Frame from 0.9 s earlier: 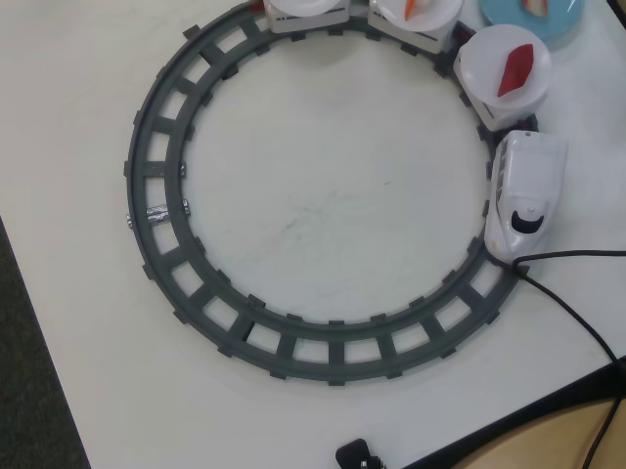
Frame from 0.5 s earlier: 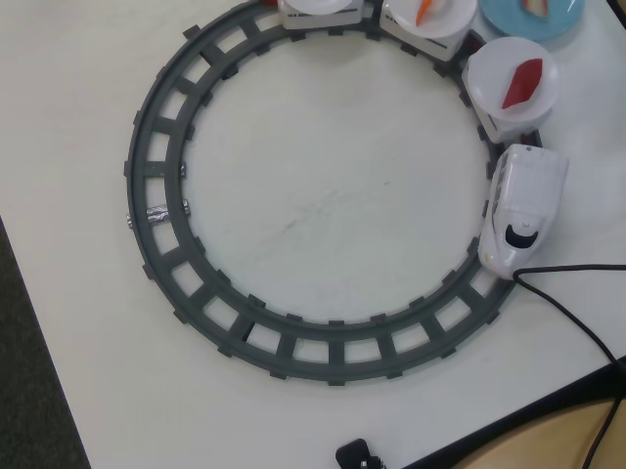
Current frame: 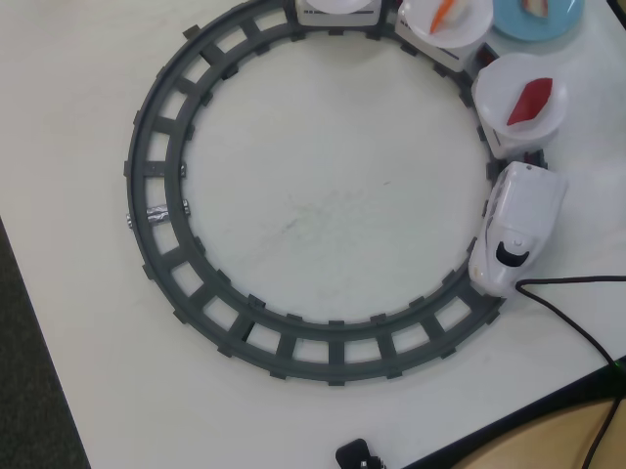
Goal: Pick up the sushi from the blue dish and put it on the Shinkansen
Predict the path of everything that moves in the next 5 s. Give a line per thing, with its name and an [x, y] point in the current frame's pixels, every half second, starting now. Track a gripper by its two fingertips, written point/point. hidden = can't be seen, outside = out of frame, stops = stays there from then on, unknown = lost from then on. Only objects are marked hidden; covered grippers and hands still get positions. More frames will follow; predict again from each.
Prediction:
white sushi with reddish-brown edge: [534, 3] [534, 3] [534, 3] [534, 3] [534, 3] hidden hidden hidden hidden [550, 48] [544, 67]
white toy Shinkansen locomotive: [517, 227] [508, 244] [499, 262] [488, 279] [474, 294] [460, 306] [444, 318] [427, 328] [409, 336] [389, 342] [367, 346]
train car with white plate: [519, 103] [524, 122] [529, 141] [533, 160] [533, 179] [531, 196] [526, 213] [521, 230] [512, 247] [501, 264] [488, 280]
train car with white plate: [445, 23] [460, 34] [476, 44] [490, 57] [502, 71] [511, 85] [518, 101] [525, 116] [530, 133] [533, 152] [533, 171]
train car with white plate: [338, 2] [357, 3] [375, 4] [394, 6] [412, 10] [427, 15] [443, 22] [458, 30] [472, 40] [485, 51] [495, 65]
red tuna sushi: [530, 102] [534, 122] [538, 141] [541, 161] [539, 181] [535, 199] [530, 217] [523, 235] [514, 252] [502, 270] [488, 286]
orange shrimp sushi: [449, 11] [466, 23] [483, 35] [498, 49] [508, 64] [517, 78] [524, 94] [530, 111] [533, 128] [536, 148] [535, 167]
white robot gripper: outside outside outside outside outside outside outside outside outside [523, 56]/[556, 43] [521, 77]/[552, 63]

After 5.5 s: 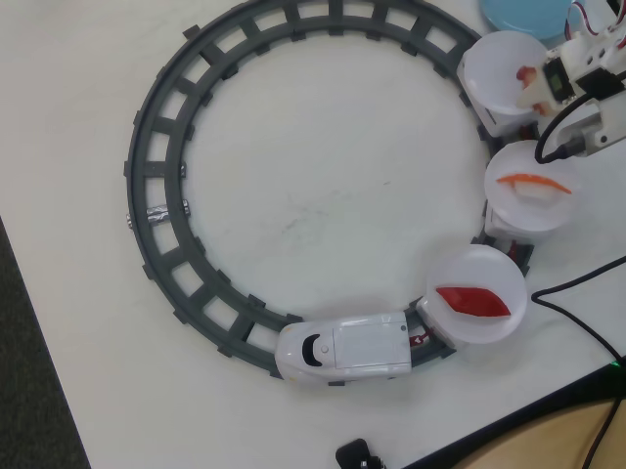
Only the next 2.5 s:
white sushi with reddish-brown edge: [537, 91] [538, 101] [545, 108] [533, 130] [536, 149] [539, 164]
white toy Shinkansen locomotive: [344, 349] [323, 349] [302, 347] [282, 342] [264, 335] [249, 330]
train car with white plate: [474, 295] [459, 309] [442, 320] [424, 329] [403, 337] [387, 343]
train car with white plate: [532, 190] [528, 207] [522, 225] [515, 243] [504, 260] [496, 273]
train car with white plate: [506, 81] [515, 96] [523, 113] [530, 131] [532, 148] [534, 162]
red tuna sushi: [473, 301] [457, 315] [438, 325] [418, 334] [397, 341] [380, 346]
orange shrimp sushi: [534, 187] [530, 205] [524, 223] [516, 242] [505, 259] [496, 273]
white robot gripper: [517, 104]/[548, 87] [520, 111]/[550, 96] [527, 118]/[556, 103] [502, 141]/[548, 120] outside outside

